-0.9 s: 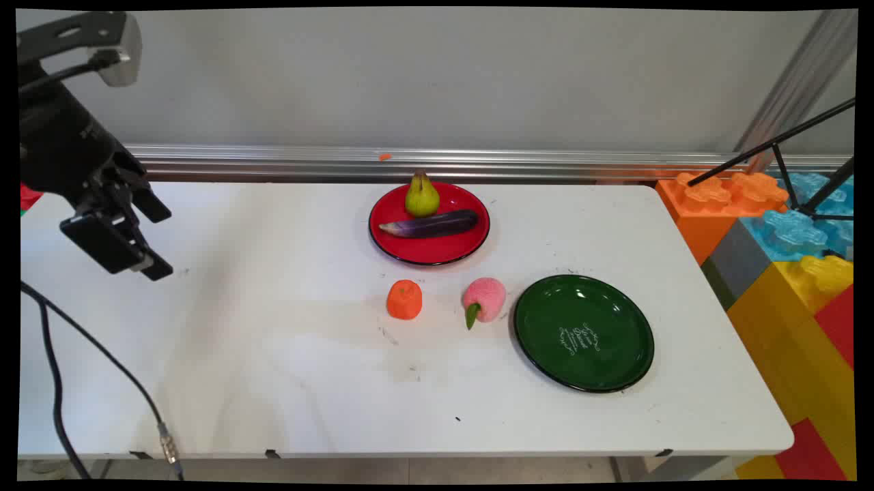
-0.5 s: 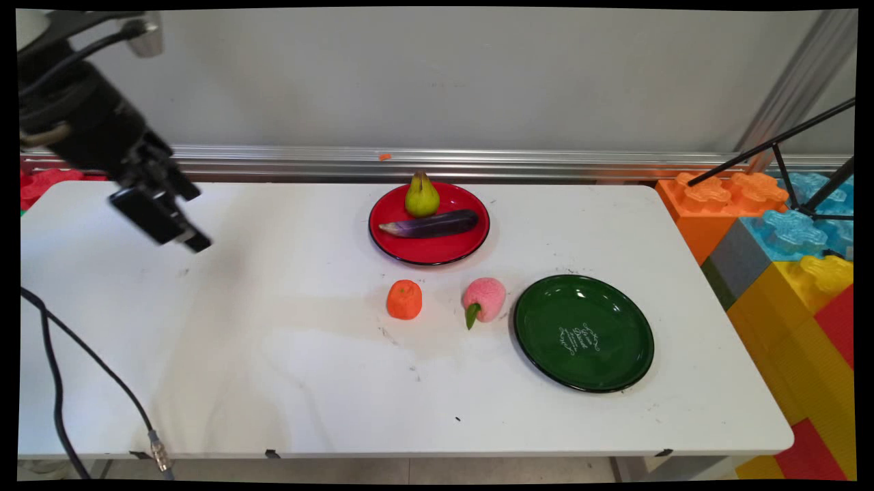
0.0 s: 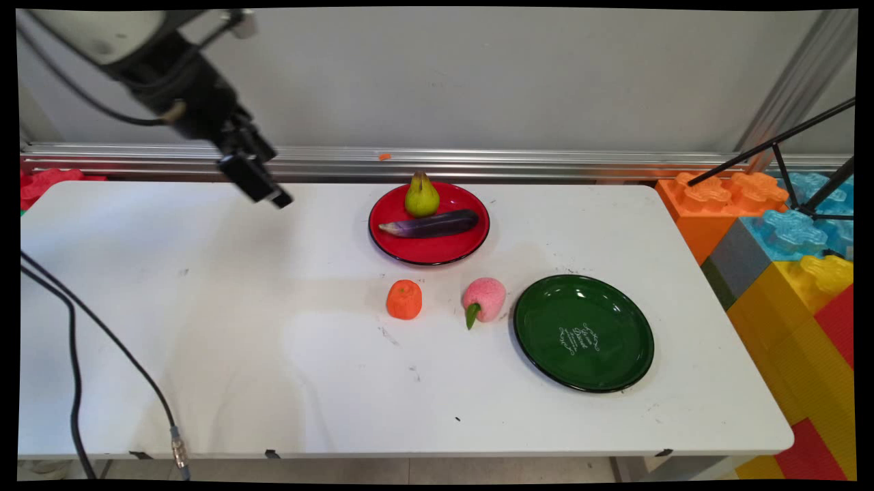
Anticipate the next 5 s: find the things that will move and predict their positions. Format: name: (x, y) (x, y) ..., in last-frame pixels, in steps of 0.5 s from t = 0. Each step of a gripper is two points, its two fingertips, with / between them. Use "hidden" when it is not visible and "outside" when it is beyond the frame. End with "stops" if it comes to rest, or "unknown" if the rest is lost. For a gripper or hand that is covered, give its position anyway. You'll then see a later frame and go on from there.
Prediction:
black robot gripper: (287, 202)/(272, 155) (343, 189)/(329, 141) (380, 203)/(367, 157) (411, 217)/(399, 173) (431, 227)/(419, 184) (451, 237)/(439, 195) (461, 240)/(450, 204) (462, 236)/(454, 211) (462, 232)/(456, 213) (462, 220)/(457, 203) (470, 227)/(466, 209)

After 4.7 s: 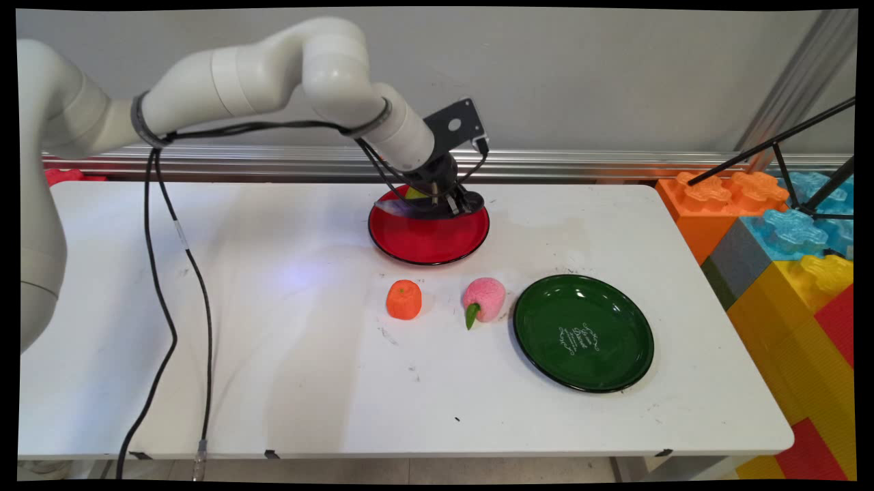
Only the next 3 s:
purple eggplant: (432, 206) (443, 231) (453, 259) (446, 306) (437, 333) (433, 348) (431, 359)
black robot gripper: (462, 213)/(457, 195) (477, 240)/(474, 221) (489, 270)/(487, 251) (480, 322)/(482, 301) (467, 353)/(471, 331) (460, 369)/(465, 347) (456, 381)/(461, 358)

